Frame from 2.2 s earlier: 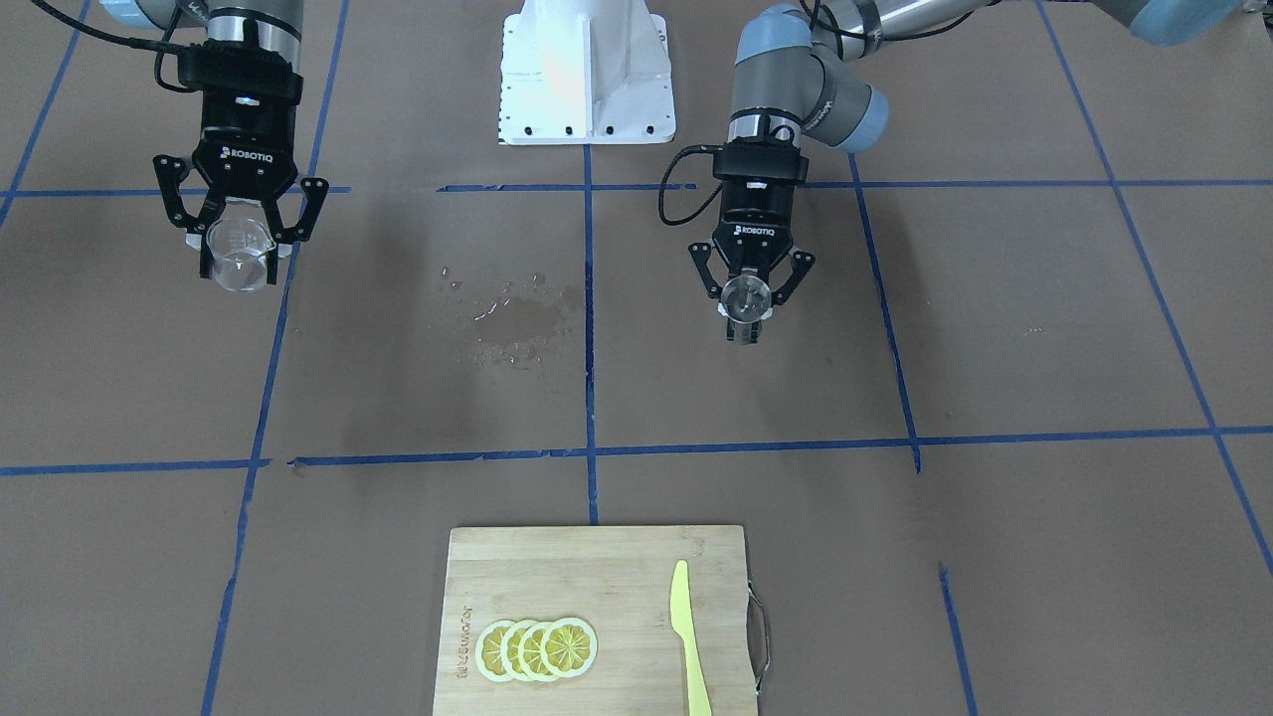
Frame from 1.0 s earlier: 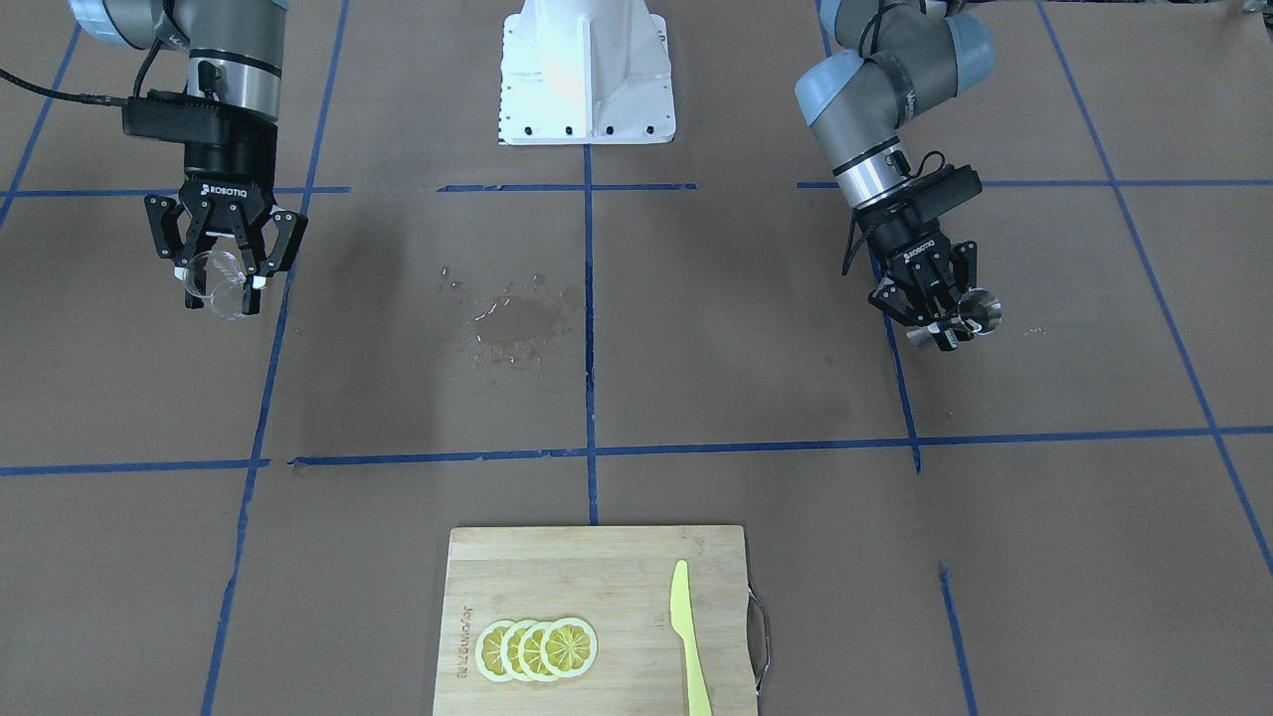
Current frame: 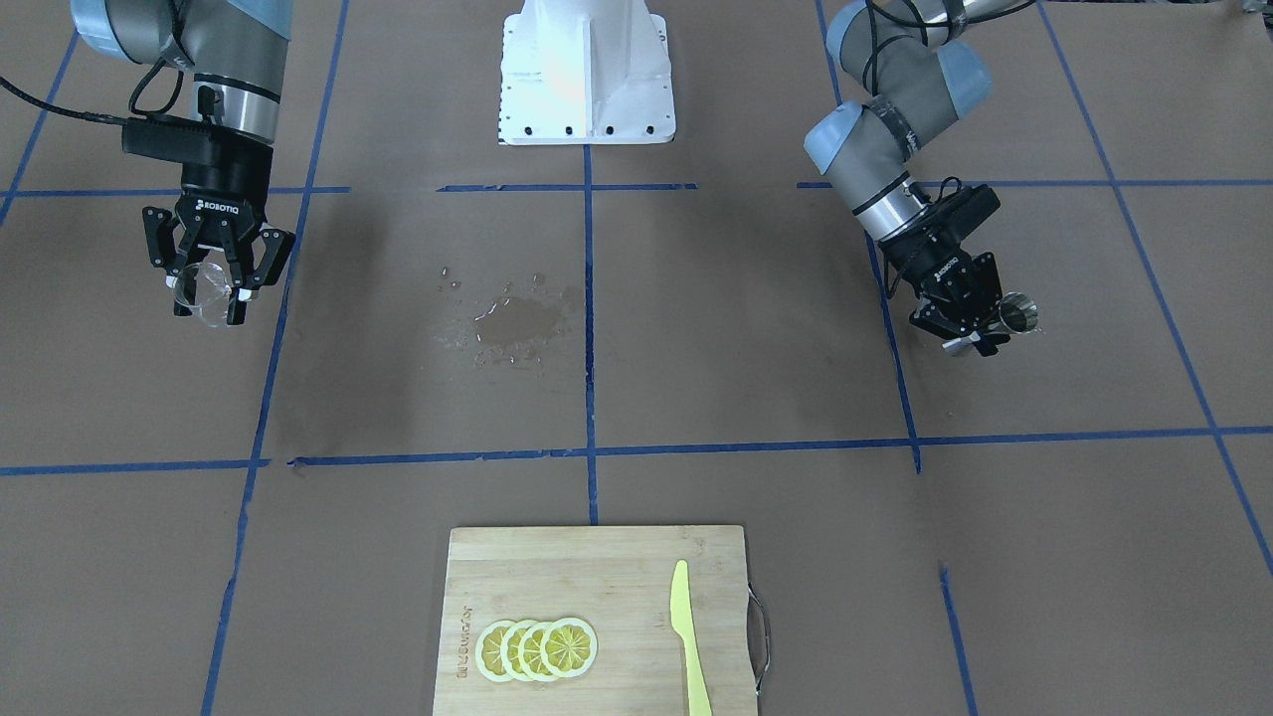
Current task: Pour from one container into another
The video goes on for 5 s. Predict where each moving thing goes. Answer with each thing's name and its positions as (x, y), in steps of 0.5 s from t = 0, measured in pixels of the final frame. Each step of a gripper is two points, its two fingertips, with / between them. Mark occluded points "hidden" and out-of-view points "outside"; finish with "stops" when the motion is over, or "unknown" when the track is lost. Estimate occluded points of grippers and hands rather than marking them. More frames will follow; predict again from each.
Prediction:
clear glass cup: (209, 292) (214, 279) (218, 265) (222, 258) (225, 256) (229, 254) (233, 253) (237, 253) (240, 256) (242, 259) (237, 271)
steel jigger: (993, 326) (978, 321) (962, 317) (955, 313) (955, 311) (953, 309) stops
robot's left gripper: (1002, 345)/(993, 355) (1001, 345)/(991, 355) (975, 335)/(965, 344) (972, 328)/(963, 338) (968, 327)/(959, 337) (969, 325)/(957, 338) (971, 321)/(953, 341) (971, 302)/(931, 345) (961, 292)/(918, 335) (946, 266)/(902, 309) (927, 237)/(878, 280)
robot's right gripper: (233, 323)/(187, 316) (235, 304)/(191, 299) (242, 290)/(200, 286) (242, 284)/(201, 281) (244, 283)/(203, 281) (251, 280)/(210, 278) (255, 280)/(214, 278) (256, 281)/(215, 279) (262, 281)/(222, 279) (259, 286)/(221, 284) (252, 296)/(214, 293)

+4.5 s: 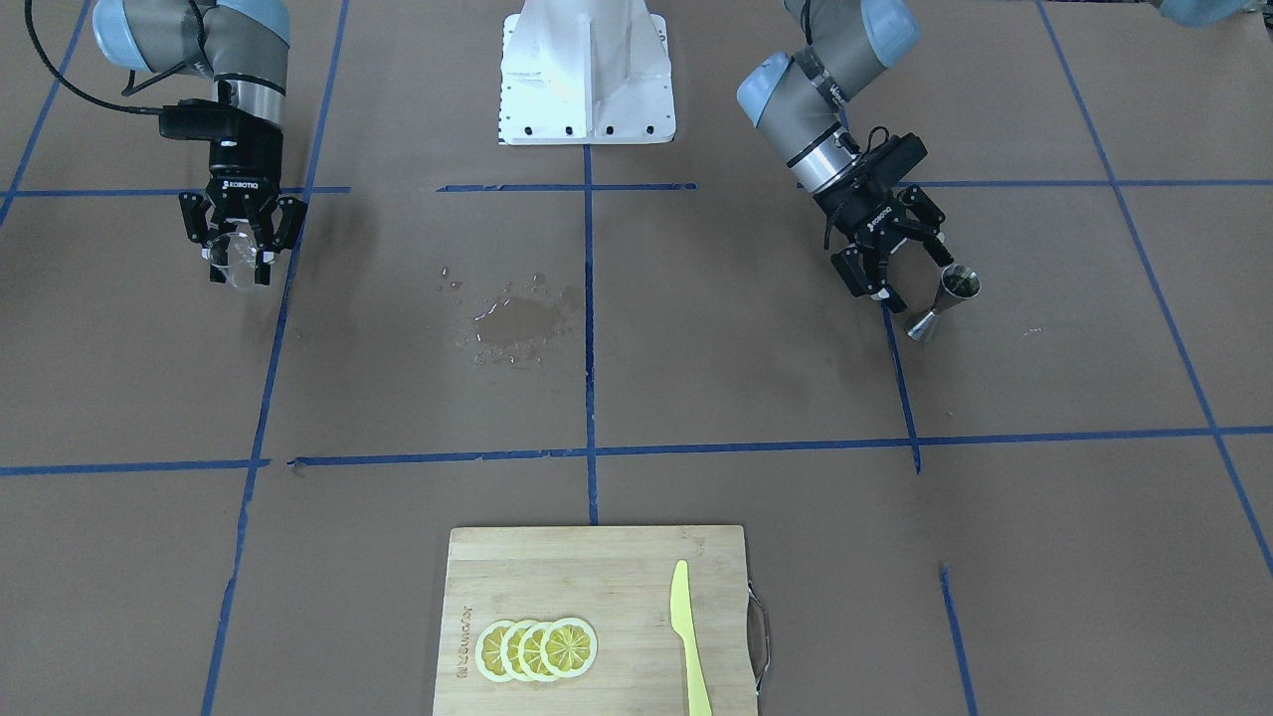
clear glass cup: (243, 259) (237, 270) (239, 278) (245, 283) (247, 287) stops
robot's left gripper: (948, 268)/(904, 311) (928, 239)/(880, 282) (907, 224)/(854, 266) (908, 225)/(853, 267) (921, 226)/(864, 269) (935, 227)/(875, 272) (940, 228)/(881, 273) (945, 229)/(886, 274) (947, 220)/(885, 264) (939, 207)/(872, 249) (953, 210)/(872, 246)
robot's right gripper: (260, 286)/(221, 284) (253, 295)/(214, 293) (247, 302)/(209, 299) (265, 304)/(228, 301) (268, 303)/(231, 302) (266, 306)/(229, 303) (271, 305)/(220, 302) (285, 296)/(217, 292) (279, 274)/(207, 271) (267, 248)/(193, 245) (254, 239)/(178, 235)

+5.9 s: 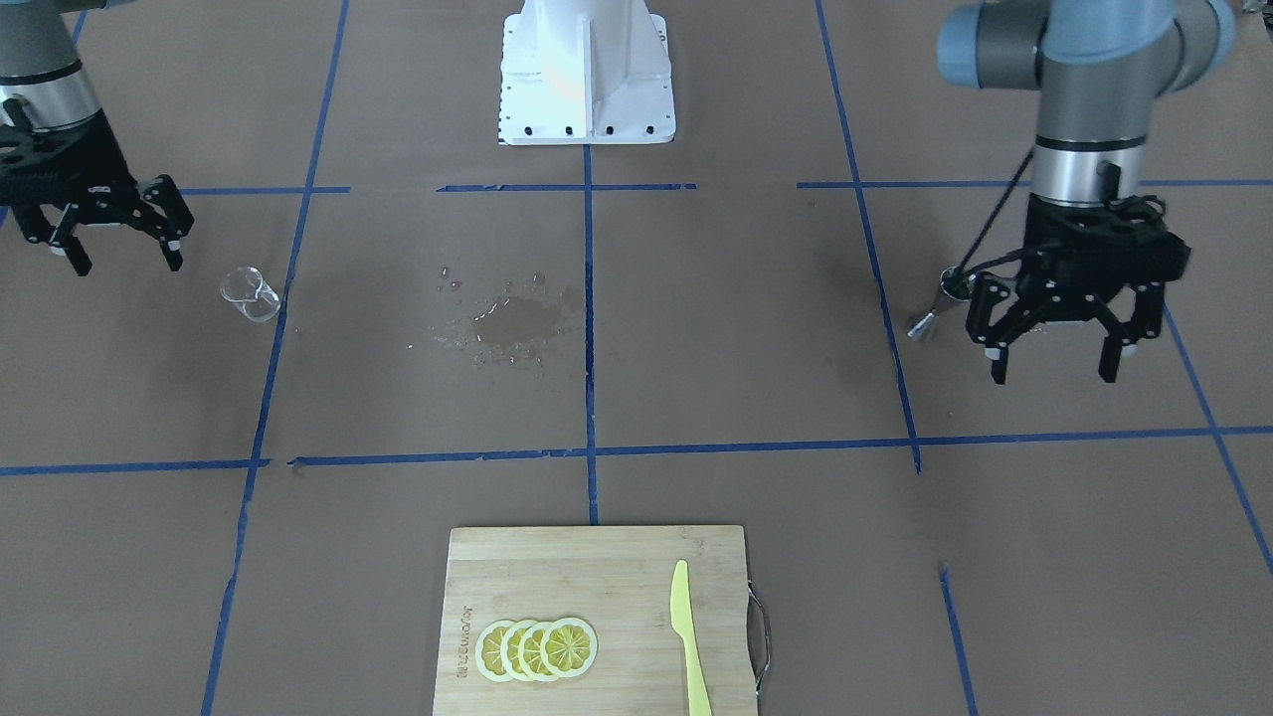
robot's left gripper: (1092, 379)/(992, 379) outside/(1167, 413) outside/(1268, 359) outside outside outside outside outside stops
robot's right gripper: (177, 267)/(92, 272) (65, 295)/outside outside outside outside outside outside outside outside outside outside

